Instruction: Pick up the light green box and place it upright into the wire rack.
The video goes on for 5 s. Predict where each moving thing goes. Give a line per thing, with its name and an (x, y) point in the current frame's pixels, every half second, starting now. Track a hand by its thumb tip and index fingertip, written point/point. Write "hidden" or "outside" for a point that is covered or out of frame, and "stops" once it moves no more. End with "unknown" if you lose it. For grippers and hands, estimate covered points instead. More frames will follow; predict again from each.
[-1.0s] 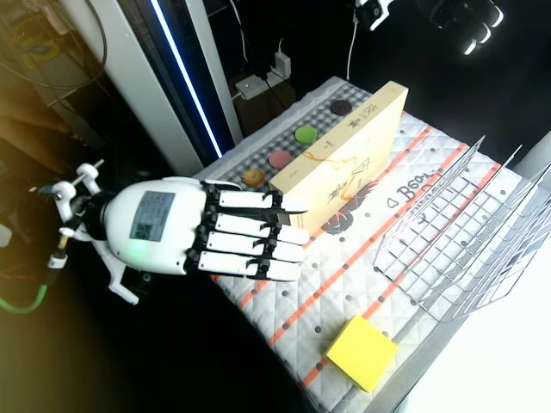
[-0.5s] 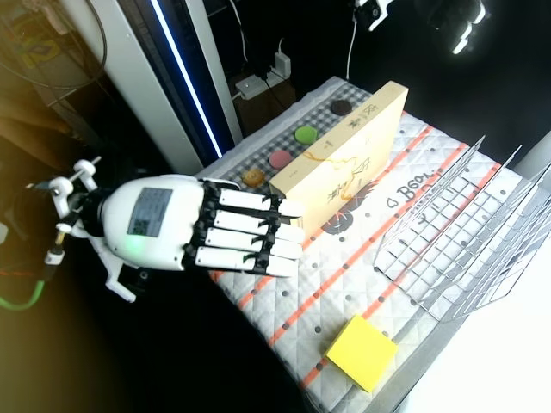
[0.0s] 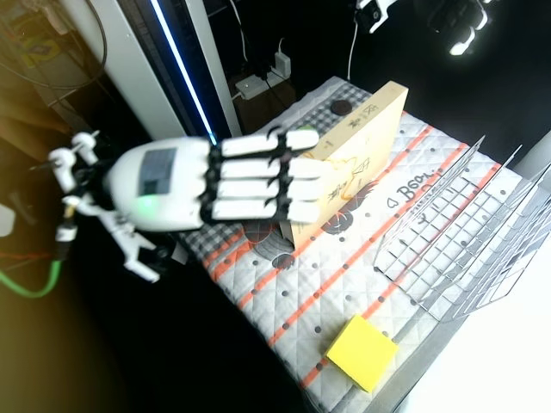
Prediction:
pale flat box: (337, 163) (337, 163) (337, 163) (337, 163) (337, 163) (336, 162) (335, 162) (340, 155) (353, 140) (377, 133) (410, 125)
left robot hand: (250, 159)/(318, 138) (306, 138)/(367, 116) (316, 140)/(381, 128) (308, 147)/(374, 146) (302, 154)/(360, 167) (299, 161)/(348, 175) (301, 156)/(346, 170) (309, 138)/(358, 156) (321, 120)/(373, 140) (347, 110)/(400, 134) (387, 105)/(440, 130)
right robot hand: (430, 28)/(452, 53) (433, 31)/(455, 58) (433, 33)/(454, 61) (433, 33)/(453, 60) (433, 33)/(452, 60) (433, 33)/(452, 59) (432, 35)/(452, 62) (430, 38)/(449, 67) (430, 38)/(448, 66) (430, 38)/(447, 66) outside

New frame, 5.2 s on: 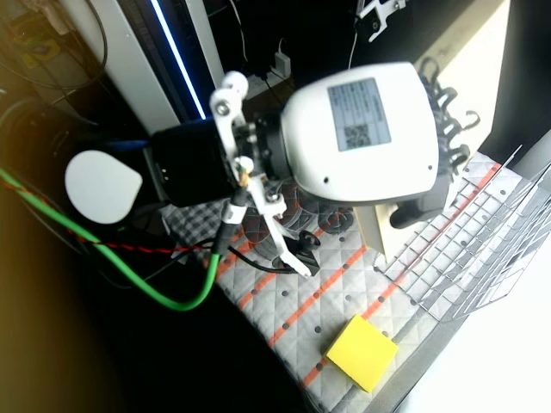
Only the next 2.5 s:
pale flat box: (424, 121) (454, 131) (465, 143) (458, 161) (451, 180) (449, 197)
left robot hand: (403, 103)/(456, 129) (433, 116)/(484, 142) (441, 137)/(491, 161) (431, 155)/(478, 178) (417, 151)/(496, 172) (408, 128)/(548, 144)

